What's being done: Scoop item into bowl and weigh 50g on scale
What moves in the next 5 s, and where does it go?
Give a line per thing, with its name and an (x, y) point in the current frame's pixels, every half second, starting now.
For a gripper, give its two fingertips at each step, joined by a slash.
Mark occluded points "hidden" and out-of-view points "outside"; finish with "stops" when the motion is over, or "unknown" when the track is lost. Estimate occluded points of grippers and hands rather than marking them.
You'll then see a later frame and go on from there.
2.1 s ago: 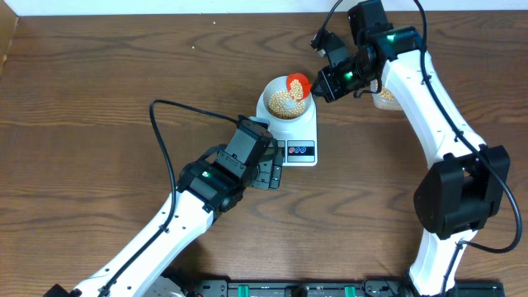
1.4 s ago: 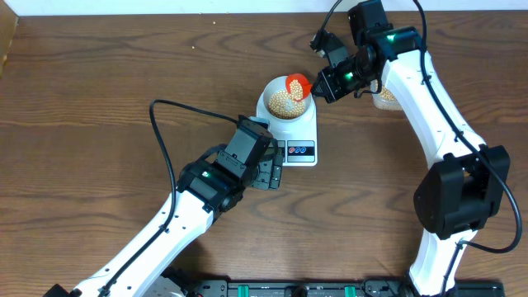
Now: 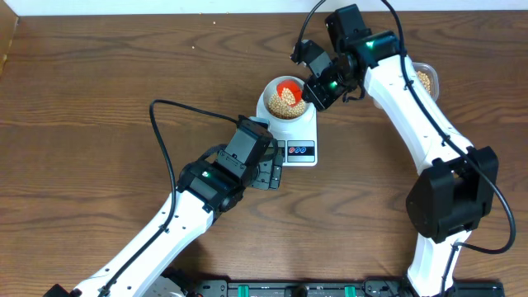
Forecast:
red measuring scoop: (290, 92) (292, 90) (291, 83) (290, 76) (333, 50) (409, 60) (422, 77) (414, 86) (405, 87) (412, 84) (418, 82)
robot's right gripper: (306, 97)/(306, 97) (307, 96)/(307, 96) (304, 92)/(304, 92) (305, 84)/(305, 84) (341, 62)/(341, 62) (431, 73)/(431, 73) (429, 87)/(429, 87) (420, 93)/(420, 93) (404, 92)/(404, 92) (413, 92)/(413, 92) (432, 89)/(432, 89)

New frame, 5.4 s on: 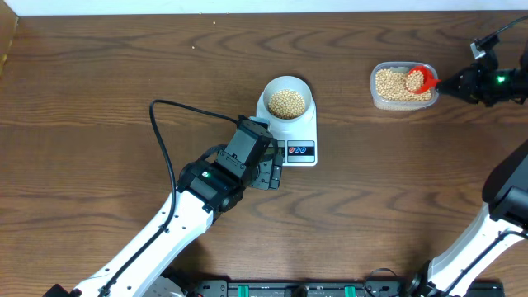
red measuring scoop: (422, 80) (423, 72) (406, 66) (362, 64) (314, 85) (303, 90) (300, 90) (300, 89) (297, 91) (293, 94) (291, 94)
robot's right gripper: (439, 87)/(439, 87) (446, 83)/(446, 83) (437, 73)/(437, 73) (380, 74)/(380, 74) (335, 90)/(335, 90) (317, 95)/(317, 95) (318, 93)/(318, 93) (318, 90)/(318, 90) (311, 96)/(311, 96) (306, 98)/(306, 98) (303, 97)/(303, 97)

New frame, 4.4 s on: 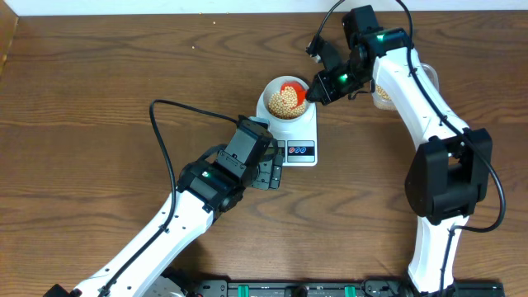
red measuring scoop: (294, 94) (291, 94) (290, 93) (291, 93) (295, 89) (295, 89) (296, 89) (296, 88) (298, 81) (300, 77) (351, 64)
robot's right gripper: (308, 97)/(308, 97) (303, 97)/(303, 97) (305, 99)/(305, 99) (307, 95)/(307, 95) (308, 94)/(308, 94) (309, 95)/(309, 95) (309, 95)/(309, 95) (306, 95)/(306, 95) (317, 85)/(317, 85) (319, 83)/(319, 83) (372, 68)/(372, 68)

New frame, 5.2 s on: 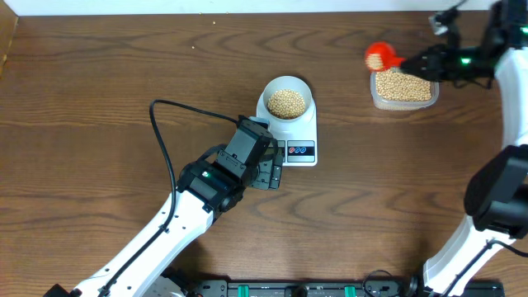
red measuring scoop: (383, 58) (428, 68) (427, 73) (425, 73) (418, 70) (408, 65) (398, 61) (384, 50) (356, 51) (326, 62) (308, 71)
robot's right gripper: (404, 67)/(404, 67) (444, 77)/(444, 77) (439, 80)/(439, 80) (424, 85)/(424, 85) (436, 74)/(436, 74) (430, 73)/(430, 73) (408, 69)/(408, 69) (394, 60)/(394, 60) (364, 62)/(364, 62) (339, 72)/(339, 72) (321, 78)/(321, 78)

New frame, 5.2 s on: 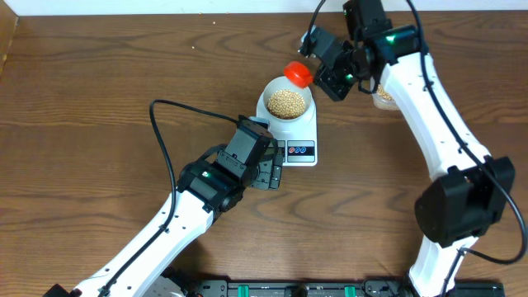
red measuring scoop: (300, 75) (294, 82) (292, 83) (293, 87) (293, 89) (292, 90) (290, 93) (289, 95) (289, 96) (288, 95) (290, 91)
robot's right gripper: (315, 82)/(315, 82) (310, 87)/(310, 87) (309, 87)/(309, 87) (310, 91)/(310, 91) (310, 94)/(310, 94) (308, 94)/(308, 94) (306, 96)/(306, 96) (304, 100)/(304, 100) (303, 101)/(303, 101) (305, 98)/(305, 98) (310, 94)/(310, 94)

